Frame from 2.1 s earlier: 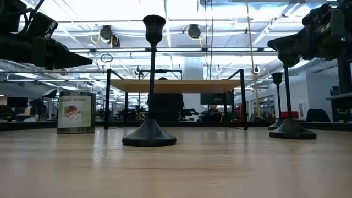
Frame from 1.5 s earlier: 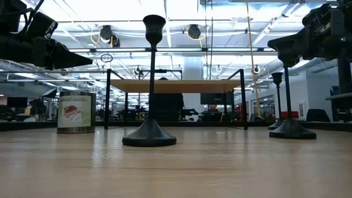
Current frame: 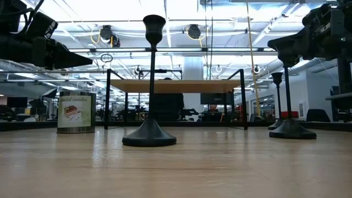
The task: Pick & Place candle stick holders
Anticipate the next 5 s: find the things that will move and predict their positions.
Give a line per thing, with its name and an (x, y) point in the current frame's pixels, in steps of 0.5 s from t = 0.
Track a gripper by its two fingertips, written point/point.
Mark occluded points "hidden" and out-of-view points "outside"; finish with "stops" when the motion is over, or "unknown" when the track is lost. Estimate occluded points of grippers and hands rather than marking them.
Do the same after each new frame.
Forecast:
robot's left gripper: (92, 61)/(92, 61) (92, 61)/(92, 61) (92, 61)/(92, 61) (92, 61)/(92, 61) (92, 60)/(92, 60) (92, 60)/(92, 60) (92, 60)/(92, 60) (92, 60)/(92, 60) (93, 59)/(92, 59) (89, 17)/(87, 14) (100, 5)/outside
robot's right gripper: (269, 53)/(269, 53) (269, 53)/(269, 53) (269, 53)/(269, 53) (269, 51)/(269, 52) (269, 52)/(269, 52) (271, 30)/(271, 30) (274, 29)/(273, 29) (280, 6)/(276, 11) (264, 37)/(265, 39) (268, 58)/(270, 59) (265, 59)/(268, 60)

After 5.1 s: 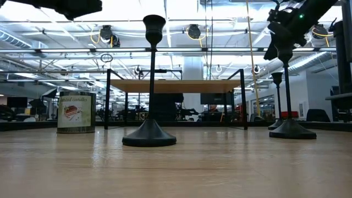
black candlestick holder: (279, 101) (279, 101) (279, 101) (278, 101) (276, 101) (276, 101) (276, 101) (276, 101) (275, 101) (265, 94) (246, 79)
robot's left gripper: (104, 9)/(103, 4) (110, 5)/outside stops
robot's right gripper: (265, 57)/(268, 58) (276, 60)/(280, 61) (277, 76)/(282, 78) (271, 90)/(276, 90) (270, 91)/(272, 91) (269, 88)/(269, 88) (268, 89)/(269, 90) (269, 90)/(276, 91) (266, 90)/(270, 89) (260, 69)/(260, 69) (234, 12)/(234, 12)

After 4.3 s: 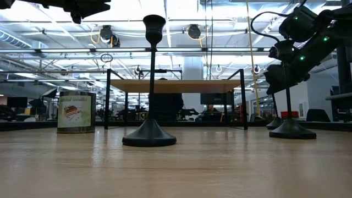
black candlestick holder: (274, 101) (255, 86) (236, 71) (217, 56) (218, 59) (213, 56) (212, 61) (214, 67) stops
robot's left gripper: (110, 6)/outside (110, 5)/outside (110, 4)/outside (110, 3)/outside (110, 4)/outside (110, 4)/outside (110, 4)/outside (110, 6)/outside (113, 42)/(106, 34) (131, 60)/(120, 52) (153, 79)/(142, 70)
robot's right gripper: (266, 88)/(267, 88) (252, 31)/(253, 31) (215, 34)/(215, 34) (214, 55)/(214, 55) (214, 59)/(215, 59) (211, 56)/(212, 57) (209, 61)/(210, 61) (212, 57)/(216, 58) (225, 49)/(229, 52) (236, 45)/(237, 50) (236, 43)/(237, 48)

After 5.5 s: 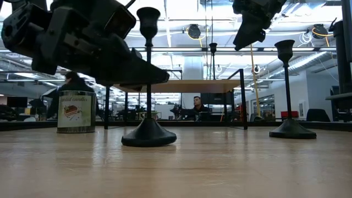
black candlestick holder: (149, 77) (158, 4) (146, 23) (137, 52) (137, 64) (137, 67) stops
robot's left gripper: (162, 71)/(161, 71) outside (150, 26)/(150, 25) (143, 59)/(143, 58) (143, 68)/(144, 68) (143, 70)/(144, 70) (140, 72)/(146, 71) (128, 60)/(134, 57) (127, 33)/(131, 27) stops
robot's right gripper: (236, 43)/(237, 48) (235, 43)/(237, 48) (234, 42)/(235, 47) (234, 42)/(235, 47) (234, 42)/(235, 46) (233, 40)/(233, 45) (238, 31)/(235, 38) (259, 32)/(253, 41) (270, 33)/(261, 43) (271, 38)/(260, 49) (272, 32)/(257, 45)

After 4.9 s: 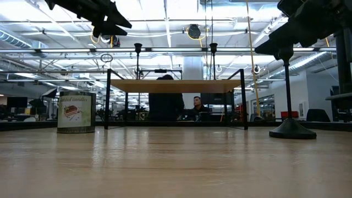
black candlestick holder: (289, 90) (289, 90) (289, 89) (289, 90) (289, 90) (289, 90) (287, 88) (267, 77) (208, 50) (173, 36) (174, 45)
robot's right gripper: (272, 35)/(258, 48) (284, 14)/(264, 33) (291, 26)/(266, 43) outside/(268, 19) (290, 42)/(268, 55) (293, 75)/(274, 84) (288, 86)/(280, 89) (255, 48)/(254, 49) (184, 10)/(184, 11) (171, 32)/(172, 33) (172, 48)/(173, 48)

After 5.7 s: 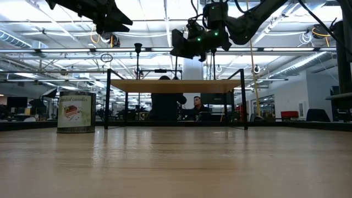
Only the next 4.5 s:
black candlestick holder: (177, 56) (176, 60) (176, 64) stops
scented candle jar with label: (76, 112) (76, 112) (76, 112) (76, 112) (76, 112) (92, 88) (111, 58) (128, 40) (131, 65) (133, 67)
robot's left gripper: (130, 30)/(132, 23) (126, 39)/(128, 33) (115, 46)/(112, 37) (85, 74)/(78, 68) (78, 95)/(68, 96) (76, 99)/(73, 99) (94, 59)/(94, 59) (128, 25)/(128, 25) (132, 56)/(132, 56) (134, 56)/(134, 56)
robot's right gripper: (175, 52)/(176, 53) (174, 53)/(178, 55) (183, 50)/(189, 51) (199, 46)/(203, 48) (207, 34)/(210, 38) (206, 33)/(209, 37) (206, 31)/(209, 35) (206, 29)/(209, 34) (206, 29)/(209, 34) (206, 32)/(209, 36)

